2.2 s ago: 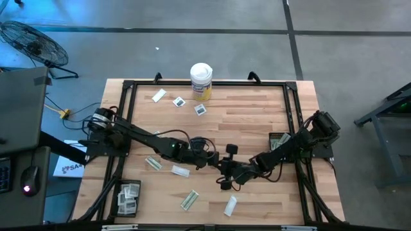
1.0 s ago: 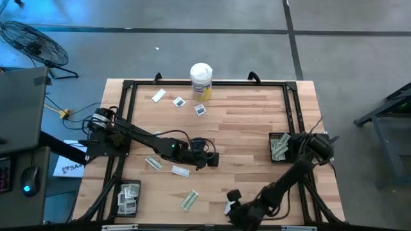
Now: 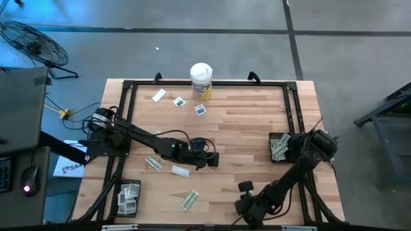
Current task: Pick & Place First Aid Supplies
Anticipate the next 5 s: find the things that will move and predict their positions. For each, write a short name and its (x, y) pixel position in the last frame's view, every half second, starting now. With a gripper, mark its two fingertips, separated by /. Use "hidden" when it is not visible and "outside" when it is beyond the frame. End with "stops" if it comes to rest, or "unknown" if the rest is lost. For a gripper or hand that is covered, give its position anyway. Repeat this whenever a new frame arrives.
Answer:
white wrapped bandage: hidden hidden hidden (237, 192) (239, 189) (241, 187) (243, 184) (247, 176) (264, 160) (274, 146) (279, 142)
robot's right gripper: (241, 210)/(240, 206) (243, 210)/(242, 205) (243, 204)/(243, 202) (236, 198)/(236, 198) (238, 193)/(238, 192) (239, 194)/(239, 191) (242, 192)/(242, 191) (242, 188)/(242, 188) (264, 168)/(264, 168) (273, 156)/(273, 156) (276, 149)/(276, 149)

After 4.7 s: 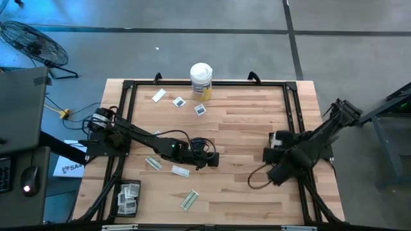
white wrapped bandage: (275, 142) (281, 142) hidden hidden (279, 154) (279, 154) hidden hidden hidden hidden hidden
robot's left gripper: (213, 159)/(218, 160) (213, 159)/(218, 160) (213, 159)/(218, 160) (215, 159)/(221, 160) (218, 163)/(223, 163) (219, 164)/(224, 164) (220, 135)/(223, 141) (203, 111)/(208, 115) (196, 108)/(201, 111) (193, 115)/(197, 119) (198, 126)/(202, 131)
robot's right gripper: (273, 152)/(273, 152) (278, 152)/(278, 152) (277, 152)/(277, 152) (276, 154)/(278, 151) (242, 144)/(243, 142) (233, 144)/(233, 143) (236, 149)/(236, 149) (234, 152)/(234, 152) (225, 159)/(225, 159) stops

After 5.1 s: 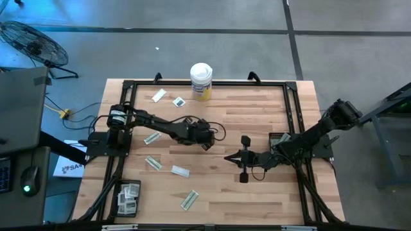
robot's left gripper: (200, 127)/(205, 132) (203, 127)/(207, 132) (203, 128)/(207, 132) (204, 130)/(204, 131) (203, 136)/(203, 136) (171, 172)/(171, 172) (140, 193)/(140, 193) (132, 193)/(132, 193) (130, 196)/(130, 197) (129, 190)/(131, 193) (154, 174)/(155, 178)

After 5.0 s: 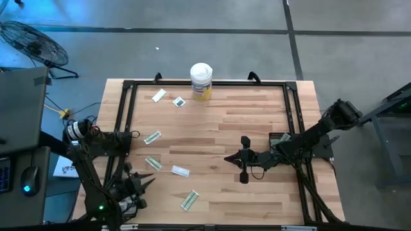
square wipe packet: (179, 102) (179, 102) (179, 102) hidden hidden hidden hidden hidden (182, 109) stops
robot's left gripper: (154, 174)/(155, 178) (164, 136)/(167, 138) (176, 122)/(179, 124) (183, 102)/(186, 104) (180, 104)/(183, 106) (180, 104)/(182, 105) (182, 108)/(185, 110) (183, 112)/(185, 114) (182, 112)/(184, 114) (179, 111)/(181, 114) (180, 113)/(180, 115)

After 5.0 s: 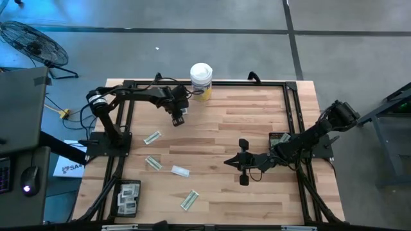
square wipe packet: (182, 111) (182, 111) (182, 116) hidden hidden hidden hidden hidden hidden (130, 190) (130, 190)
robot's left gripper: (180, 113)/(180, 115) (179, 114)/(180, 115) (181, 118)/(181, 118) (171, 142)/(171, 142) (143, 180)/(143, 180) (120, 195)/(120, 195) (128, 193)/(128, 193) (128, 190)/(128, 191) (146, 182)/(148, 188) (179, 172)/(182, 177) (195, 174)/(198, 179)

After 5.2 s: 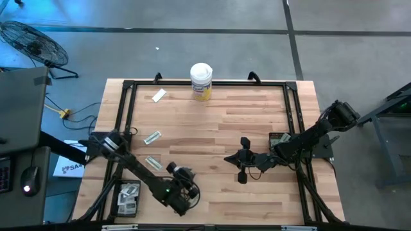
white wrapped bandage: (180, 171) (180, 171) (179, 171) (176, 172) (176, 172) (177, 169) (177, 164) (183, 167) (189, 172) hidden hidden
robot's left gripper: (192, 170)/(196, 174) (191, 169)/(195, 173) (186, 168)/(189, 171) (182, 168)/(186, 172) (181, 170)/(185, 173) (184, 171)/(184, 171) (182, 163)/(182, 163) (188, 175)/(188, 175) (190, 176)/(190, 176) (190, 173)/(190, 175) (183, 158)/(184, 164)
robot's right gripper: (224, 160)/(224, 160) (224, 160)/(224, 160) (224, 160)/(224, 160) (223, 159)/(224, 159) (223, 159)/(223, 159) (223, 159)/(223, 159) (217, 164)/(217, 163) (193, 176)/(193, 169) (189, 175)/(188, 170) (189, 172)/(189, 171) (203, 157)/(203, 157)

